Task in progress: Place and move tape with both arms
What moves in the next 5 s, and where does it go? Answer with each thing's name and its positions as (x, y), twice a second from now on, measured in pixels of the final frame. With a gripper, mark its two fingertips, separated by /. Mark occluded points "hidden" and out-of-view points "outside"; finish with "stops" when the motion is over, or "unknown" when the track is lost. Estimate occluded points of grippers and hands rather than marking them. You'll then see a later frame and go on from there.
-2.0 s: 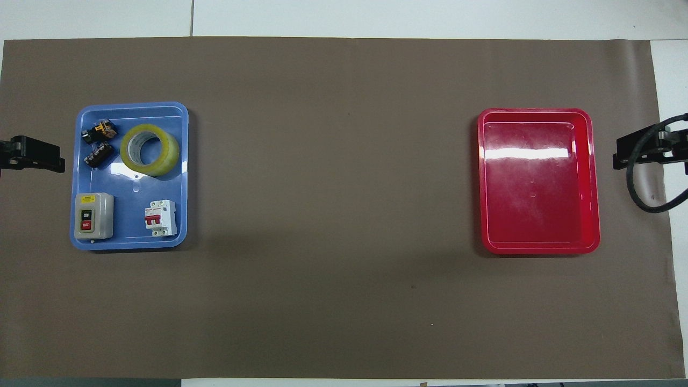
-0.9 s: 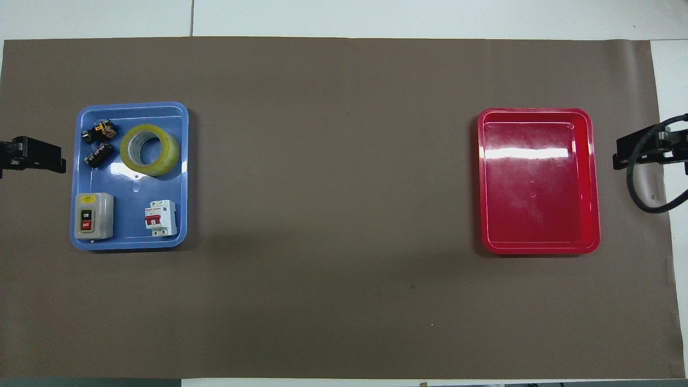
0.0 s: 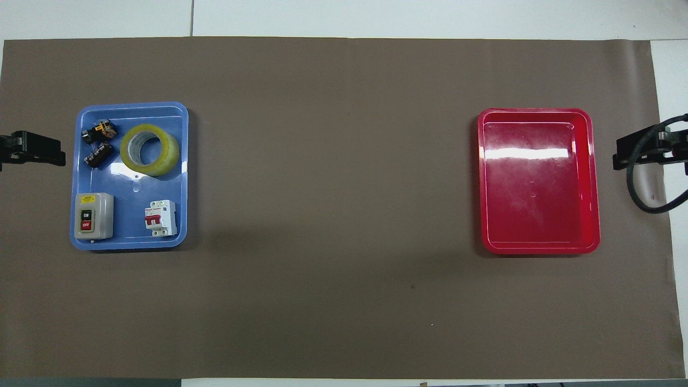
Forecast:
yellow tape roll: (149, 149) (149, 149) (149, 149) (149, 149) (147, 151) (169, 157) (261, 167) (318, 184) (330, 189) stops
robot's left gripper: (54, 157)/outside (79, 148)/(26, 154) (120, 137)/(77, 141) (139, 150)/(103, 154) (132, 154)/(123, 155) (123, 148)/(113, 150) (238, 159)/(229, 161) (309, 188)/(301, 191) (317, 188)/(300, 193) (279, 152)/(238, 164) (167, 146)/(117, 153)
robot's right gripper: outside/(620, 161) outside/(620, 161) outside/(620, 161) outside/(620, 161) outside/(620, 161) outside/(620, 161) outside/(620, 161) outside/(620, 161) (684, 167)/(616, 162) (677, 163)/(610, 159) (562, 154)/(503, 160)

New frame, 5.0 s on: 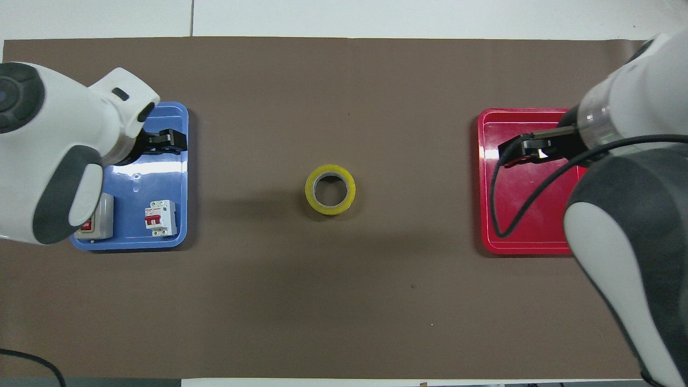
yellow tape roll: (330, 189) (330, 189) (330, 189) (330, 189) (330, 189) (330, 189) (338, 190) (380, 148) (500, 127) (530, 162) (536, 181)
robot's left gripper: (173, 146)/(123, 153) (77, 137)/(20, 148) (61, 144)/(4, 153) stops
robot's right gripper: (569, 154)/(510, 160) (434, 157)/(385, 159) (379, 167)/(338, 170) (372, 178)/(335, 184) (376, 181)/(339, 188) (370, 184)/(344, 189) (362, 185)/(354, 186) (404, 148)/(395, 149) (528, 124)/(518, 126) (561, 154)/(552, 157) (556, 174)/(547, 176)

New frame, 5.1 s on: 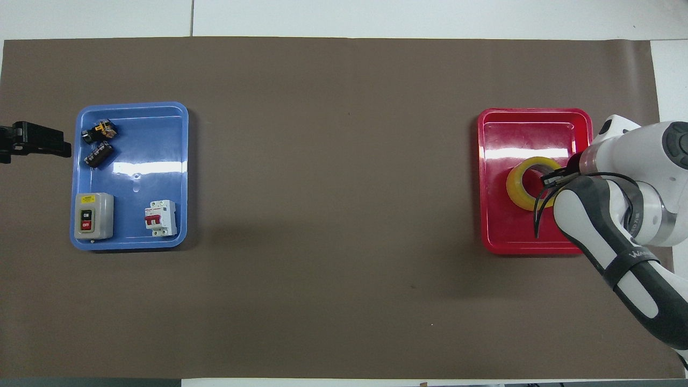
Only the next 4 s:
robot's right gripper: (556, 175)/(548, 178) (560, 179)/(552, 181) (576, 162)/(546, 170) (579, 135)/(530, 135) (633, 164)/(576, 158) (678, 175)/(611, 168) (676, 167)/(609, 164) stops

